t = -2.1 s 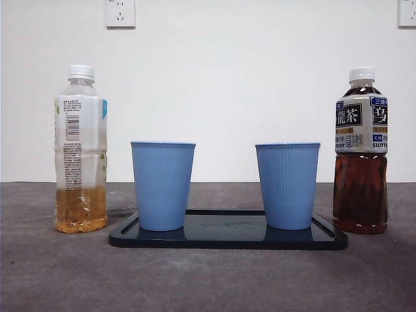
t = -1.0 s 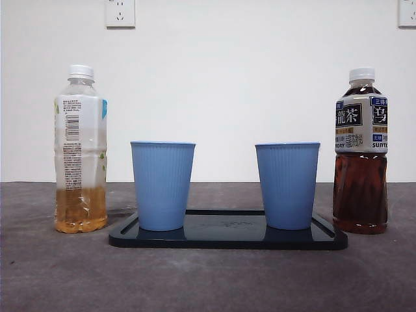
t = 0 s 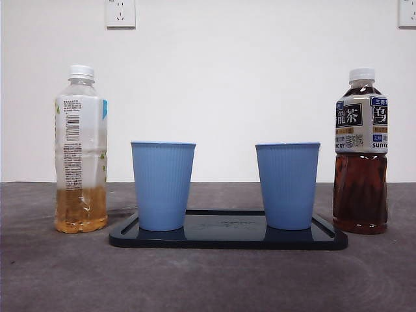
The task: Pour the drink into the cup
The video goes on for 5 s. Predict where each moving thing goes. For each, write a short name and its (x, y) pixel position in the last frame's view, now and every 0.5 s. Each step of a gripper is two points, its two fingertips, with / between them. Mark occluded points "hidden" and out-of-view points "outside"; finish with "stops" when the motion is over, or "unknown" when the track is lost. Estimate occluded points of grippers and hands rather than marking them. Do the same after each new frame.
dark oolong tea bottle: (361, 152) (361, 152) (361, 152) (361, 152) (361, 152) (362, 153) (374, 130) (395, 76) (390, 78) (378, 98) (376, 104)
right gripper: outside outside (396, 110)/(415, 127) (355, 136)/(405, 150) (338, 146)/(385, 158) (335, 152)/(370, 162) (350, 131)/(368, 139) (376, 86)/(388, 98) (388, 98)/(397, 102) (384, 121)/(392, 117) (383, 125)/(392, 122)

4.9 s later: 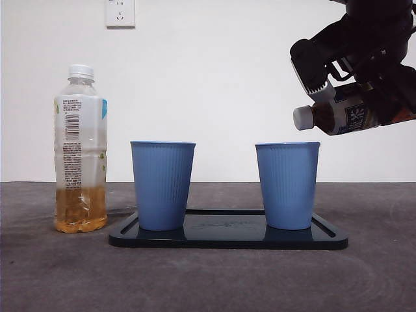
dark oolong tea bottle: (376, 104) (376, 103) (373, 54) (366, 101) (355, 151) (361, 154) (365, 153) stops
white-labelled bottle of yellow drink: (81, 151) (81, 151) (81, 151) (81, 151) (81, 151) (81, 151) (81, 151) (81, 151) (80, 151) (66, 142) (52, 117)
left gripper: outside outside outside outside outside outside (62, 94)/(9, 126) (88, 137)/(35, 157) (105, 161)/(61, 171) (90, 153)/(57, 158) (65, 134)/(38, 136)
right gripper: (384, 125)/(392, 122) (381, 124)/(390, 121) (351, 71)/(368, 80) (340, 105)/(358, 107) (330, 151)/(351, 153) (325, 158)/(371, 160) (351, 134)/(404, 140) (369, 85)/(415, 100) (381, 56)/(415, 74) stops

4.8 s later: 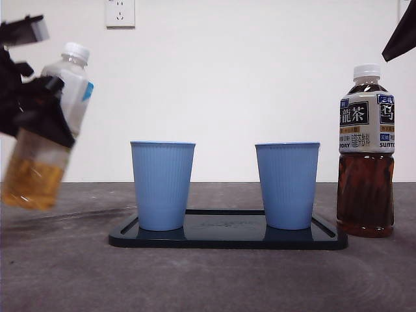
white-labelled bottle of yellow drink: (51, 129) (54, 103) (57, 84) (62, 92) (61, 91) (66, 93) (81, 102) (86, 117) (90, 140) (86, 151) (83, 151)
left gripper: (72, 144)/(41, 146) (57, 121)/(35, 124) (45, 105)/(31, 107) (49, 111)/(35, 109) (49, 111)/(35, 109) (57, 113)/(41, 113) (86, 120)/(60, 124) (107, 130)/(72, 132) (110, 152)/(76, 154) (111, 168)/(64, 169) (96, 178)/(37, 183)
right gripper: (384, 58)/(415, 75) (383, 57)/(415, 75) (382, 57)/(415, 74) (381, 55)/(415, 73) (376, 50)/(415, 68) (377, 51)/(415, 69) (378, 54)/(415, 72) stops

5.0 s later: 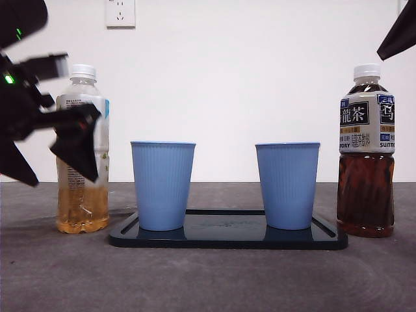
left gripper: (96, 179)/(36, 183) (6, 110)/(0, 133) outside outside outside outside outside outside outside outside outside
right gripper: (380, 56)/(415, 73) (402, 70)/(415, 88) (408, 72)/(415, 91) (408, 72)/(415, 91) (408, 72)/(415, 91) (408, 72)/(415, 91) (408, 72)/(415, 91) outside outside outside outside

